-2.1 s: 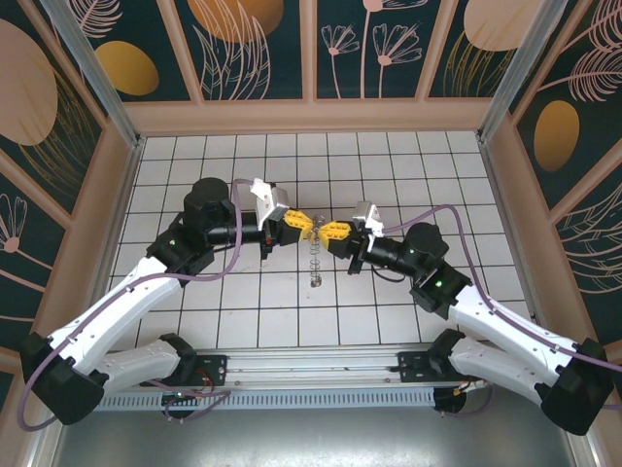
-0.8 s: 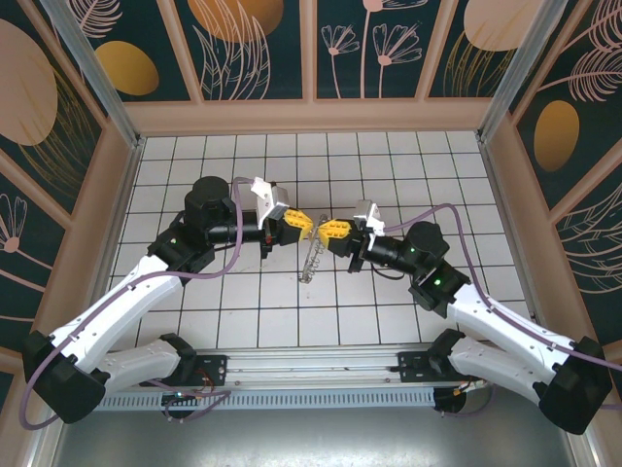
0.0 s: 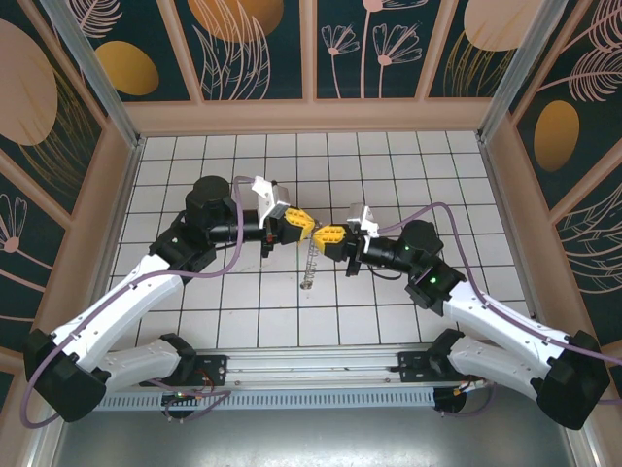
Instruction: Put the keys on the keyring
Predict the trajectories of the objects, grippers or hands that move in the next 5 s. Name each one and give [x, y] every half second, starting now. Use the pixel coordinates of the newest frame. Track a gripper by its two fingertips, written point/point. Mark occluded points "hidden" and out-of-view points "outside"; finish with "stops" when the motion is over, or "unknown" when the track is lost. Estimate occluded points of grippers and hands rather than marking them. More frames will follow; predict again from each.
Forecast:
metal keyring holder with small rings: [311, 254] [312, 255] [321, 263] [326, 274] [329, 282] [334, 281] [332, 285] [331, 283] [325, 279] [326, 276] [327, 270]
key with yellow tag: [313, 233] [313, 233] [306, 237] [302, 243] [303, 251] [306, 260] stops
robot's left gripper: [313, 223]/[313, 223] [313, 223]/[313, 223] [307, 222]/[307, 222] [300, 232]/[300, 232] [304, 243]/[304, 243] [309, 252]/[310, 252] [301, 236]/[312, 245] [304, 233]/[308, 248] [312, 239]/[312, 255] [317, 243]/[316, 257] [323, 249]/[321, 260]
robot's right gripper: [315, 236]/[315, 236] [317, 236]/[317, 235] [330, 246]/[330, 246] [331, 261]/[331, 261] [338, 259]/[338, 259] [343, 266]/[343, 265] [339, 269]/[339, 269] [335, 263]/[335, 263] [333, 255]/[333, 255] stops

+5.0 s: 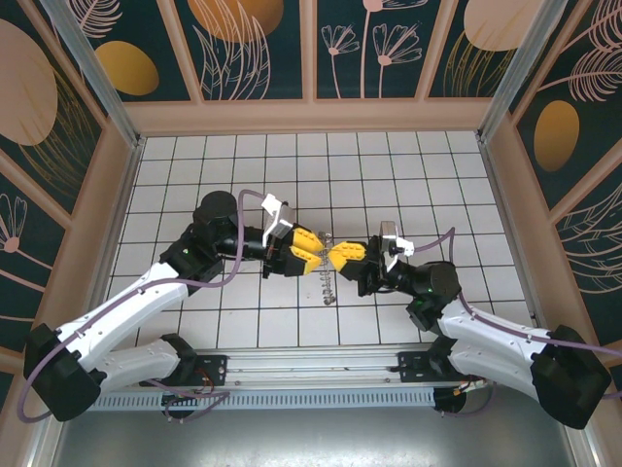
metal keyring holder with small rings: [327, 270] [322, 268] [322, 270] [318, 276] [306, 284] [300, 290] [299, 294] [304, 295] stops
robot's left gripper: [323, 249]/[321, 260] [324, 249]/[323, 256] [323, 251]/[323, 251] [317, 255]/[317, 255] [306, 264]/[306, 265] [297, 271]/[297, 271] [299, 277]/[299, 277] [302, 278]/[302, 278] stops
robot's right gripper: [332, 251]/[332, 251] [328, 252]/[328, 252] [327, 250]/[327, 249] [328, 246]/[331, 237] [325, 247]/[334, 233] [323, 252]/[338, 242] [315, 276]/[322, 260] [310, 281]/[313, 268] [305, 280]/[306, 277] stops

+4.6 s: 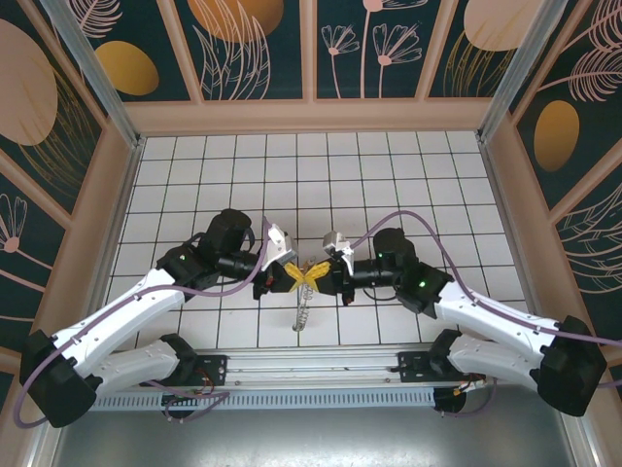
metal keyring holder with small rings: [304, 296] [305, 294] [312, 291] [309, 288] [304, 281] [295, 282] [279, 274] stops
robot's left gripper: [303, 280]/[303, 280] [304, 278]/[304, 278] [309, 272]/[309, 274] [310, 271]/[310, 271] [306, 264]/[306, 264] [291, 262]/[291, 262] [272, 256]/[272, 256] stops
robot's right gripper: [306, 279]/[306, 279] [308, 278]/[308, 277] [312, 272]/[312, 271] [314, 268]/[314, 268] [318, 262]/[325, 244] [329, 235]/[347, 224] [326, 254]/[343, 250] [309, 257]/[324, 250] [306, 260]/[319, 253] [314, 259]/[323, 254] [320, 262]/[325, 259]

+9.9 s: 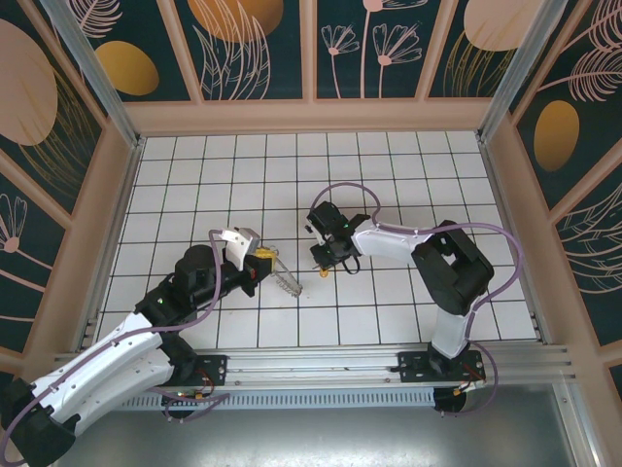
metal keyring holder with small rings: [282, 271] [283, 271] [289, 273] [299, 281] stops
key with yellow tag: [325, 270] [328, 267] [324, 249] [318, 254] [315, 266] [311, 269] [309, 268] stops
robot's left gripper: [275, 255]/[275, 255] [275, 255]/[275, 255] [279, 253]/[279, 253] [298, 261]/[298, 261] stops
robot's right gripper: [323, 259]/[326, 257] [324, 258]/[324, 258] [321, 240]/[322, 239] [322, 246]/[322, 245] [318, 259]/[318, 258] [313, 263]/[313, 262] stops

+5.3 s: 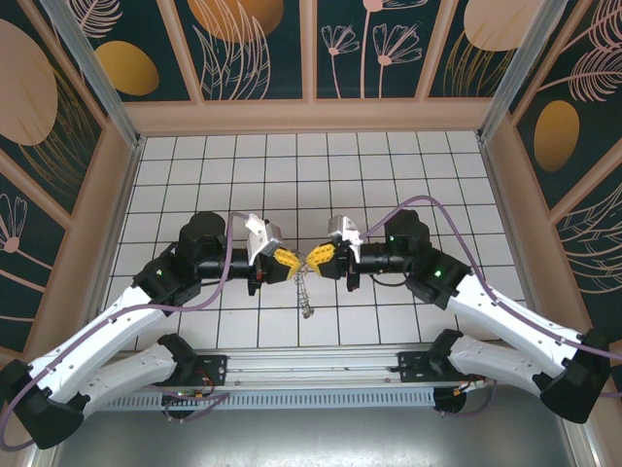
robot's left gripper: [300, 264]/[300, 264] [299, 264]/[299, 265] [298, 265]/[299, 265] [299, 266]/[299, 267] [302, 265]/[302, 265] [304, 265]/[304, 265] [305, 261]/[305, 261] [304, 258]/[304, 258] [303, 251]/[303, 251] [302, 261]/[302, 261] [302, 263]/[302, 263]
robot's right gripper: [308, 262]/[308, 261] [305, 264]/[305, 263] [301, 264]/[302, 263] [301, 265]/[301, 264] [305, 265]/[305, 264] [310, 266]/[310, 265] [314, 267]/[314, 266] [316, 270]/[316, 266] [323, 268]/[325, 256] [306, 259]/[308, 253] [309, 264]/[311, 255]

